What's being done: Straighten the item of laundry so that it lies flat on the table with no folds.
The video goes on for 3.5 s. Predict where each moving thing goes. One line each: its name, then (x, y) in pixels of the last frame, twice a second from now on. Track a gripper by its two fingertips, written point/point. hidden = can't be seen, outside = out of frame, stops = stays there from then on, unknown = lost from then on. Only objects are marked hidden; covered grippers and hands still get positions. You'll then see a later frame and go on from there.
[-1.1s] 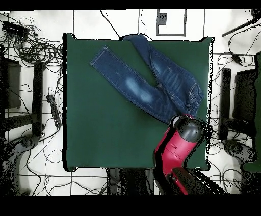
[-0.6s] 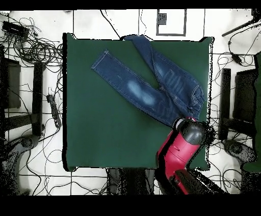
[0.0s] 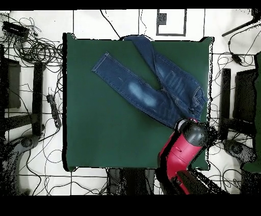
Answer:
gripper: (190, 131)/(190, 131) (199, 131)/(194, 138) (200, 134)/(195, 140) (195, 135)/(190, 142) (194, 130)/(188, 136) (193, 114)/(187, 120) (189, 103)/(182, 109) (180, 95)/(173, 101)

